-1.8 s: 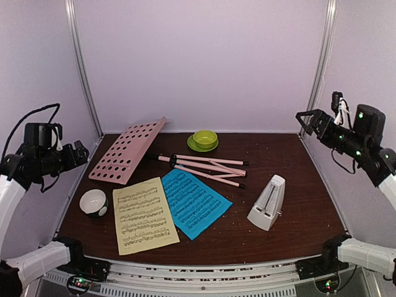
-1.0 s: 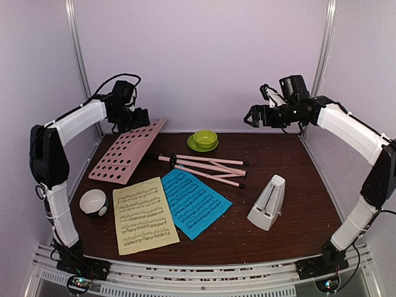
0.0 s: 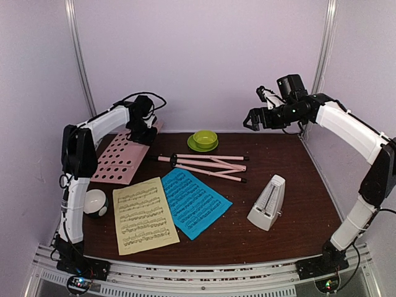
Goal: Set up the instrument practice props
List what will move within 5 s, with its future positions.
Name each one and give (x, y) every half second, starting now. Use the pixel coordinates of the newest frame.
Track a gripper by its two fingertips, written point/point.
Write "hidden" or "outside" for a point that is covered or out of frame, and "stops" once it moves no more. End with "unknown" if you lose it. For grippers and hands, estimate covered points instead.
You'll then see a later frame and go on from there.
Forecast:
pink music stand: (155, 157) (166, 108) (181, 75) (201, 81) (214, 90) (224, 92) (230, 93) (226, 98) (225, 106) (225, 100) (226, 91)
robot's left gripper: (150, 144)/(150, 144) (155, 113)/(156, 113) (180, 72)/(180, 72) (188, 78)/(188, 78) (187, 86)/(187, 87) (194, 97)/(194, 97) (202, 98)/(202, 98) (136, 38)/(156, 71) (166, 119)/(184, 138) (201, 154)/(217, 168) (212, 157)/(222, 165)
robot's right gripper: (244, 125)/(264, 123) (249, 122)/(267, 124) (254, 103)/(266, 111) (237, 85)/(240, 95) (223, 76)/(206, 89) (210, 94)/(200, 100) (209, 99)/(204, 101) (214, 87)/(213, 90) (228, 77)/(231, 79) (232, 80)/(236, 81) (233, 81)/(238, 82)

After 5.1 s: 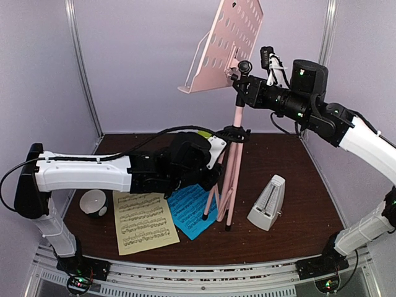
pink music stand: (226, 90) (239, 99) (244, 91) (244, 91) (237, 99) (234, 102) (233, 99) (235, 87) (233, 98) (240, 94) (248, 88)
robot's left gripper: (214, 160)/(222, 167) (206, 165)/(209, 168) (202, 184)/(202, 184) (191, 175)/(202, 195) (206, 166)/(219, 181) (207, 151)/(220, 162) (214, 151)/(216, 153) (211, 150)/(215, 154) (192, 180)/(203, 198) (198, 181)/(209, 198) (208, 179)/(213, 187)
robot's right gripper: (235, 82)/(240, 83) (243, 83)/(249, 84) (247, 63)/(252, 64) (251, 69)/(256, 69) (245, 76)/(250, 76) (245, 75)/(251, 75) (246, 72)/(252, 73) (243, 69)/(249, 69) (244, 74)/(250, 74) (246, 74)/(252, 74) (258, 75)/(264, 76)

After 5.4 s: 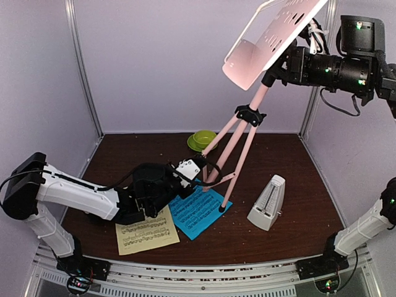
pink music stand: (255, 84) (244, 94) (245, 91) (241, 90) (229, 94) (222, 96) (221, 96) (221, 97) (222, 98) (224, 98) (227, 96)
blue sheet music: (192, 202) (192, 202) (192, 201) (171, 183) (157, 172) stops
yellow sheet music: (144, 216) (144, 216) (144, 216) (140, 213) stops
robot's left gripper: (196, 164)/(199, 167) (194, 189)/(202, 207) (195, 212)/(203, 229) (175, 193)/(185, 204) (157, 172)/(170, 182) (186, 185)/(196, 200) (205, 192)/(210, 199) (209, 198)/(211, 201) stops
robot's right gripper: (268, 61)/(274, 62) (255, 75)/(261, 75) (257, 71)/(263, 70) (253, 75)/(259, 74) (227, 99)/(233, 97) (220, 98)/(226, 95) (221, 97)/(226, 95) (225, 92)/(236, 88) (259, 76)/(272, 73) (249, 167)/(261, 158) (226, 175)/(235, 167)

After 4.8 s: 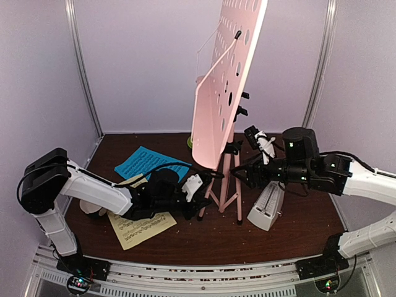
pink music stand: (225, 98) (231, 95) (236, 92) (249, 89) (216, 95) (212, 86) (220, 83) (220, 78) (231, 80) stops
robot's left gripper: (209, 199)/(210, 201) (208, 197)/(210, 200) (200, 199)/(202, 202) (192, 205)/(193, 207) (194, 200)/(195, 202) (188, 195)/(190, 197) (188, 195)/(191, 197) (193, 193)/(195, 195) (200, 209)/(208, 216) (171, 190)/(180, 202) (188, 172)/(195, 183)
robot's right gripper: (232, 172)/(242, 164) (226, 177)/(231, 172) (227, 177)/(229, 175) (233, 186)/(235, 184) (225, 176)/(227, 174) (220, 166)/(221, 164) (217, 163)/(218, 160) (220, 160)/(228, 144) (234, 160)/(247, 144) (240, 178)/(251, 164) (239, 182)/(248, 169)

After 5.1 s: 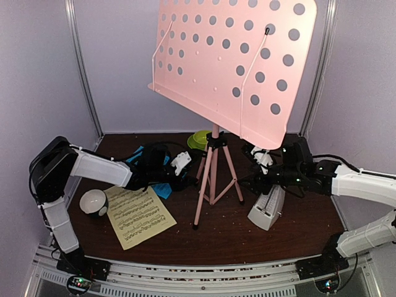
pink music stand: (232, 79) (235, 79) (236, 79) (235, 78) (231, 77) (228, 76) (231, 76) (236, 76) (236, 74) (232, 70) (226, 70)
robot's left gripper: (191, 170)/(197, 181) (202, 167)/(205, 175) (207, 163)/(210, 174) (207, 168)/(208, 170) (201, 167)/(201, 169) (176, 157)/(184, 167) (199, 196)/(208, 208) (199, 205)/(201, 207) (196, 213)/(197, 215) (196, 183)/(198, 185) (188, 194)/(190, 195)
robot's right gripper: (239, 182)/(248, 169) (241, 181)/(250, 168) (232, 171)/(242, 159) (228, 164)/(230, 161) (228, 161)/(229, 159) (226, 162)/(227, 159) (226, 164)/(227, 161) (227, 165)/(229, 162) (232, 172)/(233, 169) (231, 148)/(233, 146) (233, 156)/(234, 154)

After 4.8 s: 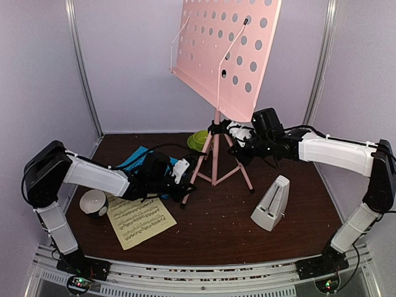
pink music stand: (224, 69) (230, 71) (236, 67) (241, 65) (243, 64) stops
blue sheet music: (154, 171) (154, 171) (154, 171) (154, 171) (154, 171) (154, 171) (154, 171) (154, 171) (155, 170) (151, 159) (140, 140)
robot's left gripper: (192, 187)/(193, 189) (187, 199)/(189, 201) (205, 194)/(207, 195) (214, 194)/(217, 195) (218, 197)/(227, 201) (152, 183)/(172, 185) (106, 179)/(121, 168) (113, 175)/(123, 164) (121, 165)/(125, 160) (124, 144)/(124, 144) (126, 112)/(126, 112)
robot's right gripper: (231, 151)/(232, 149) (234, 160)/(235, 157) (239, 150)/(243, 145) (243, 147)/(258, 131) (254, 149)/(273, 139) (246, 160)/(265, 154) (234, 172)/(255, 164) (230, 167)/(251, 159) (224, 165)/(245, 155) (220, 164)/(240, 155) (216, 156)/(233, 141)

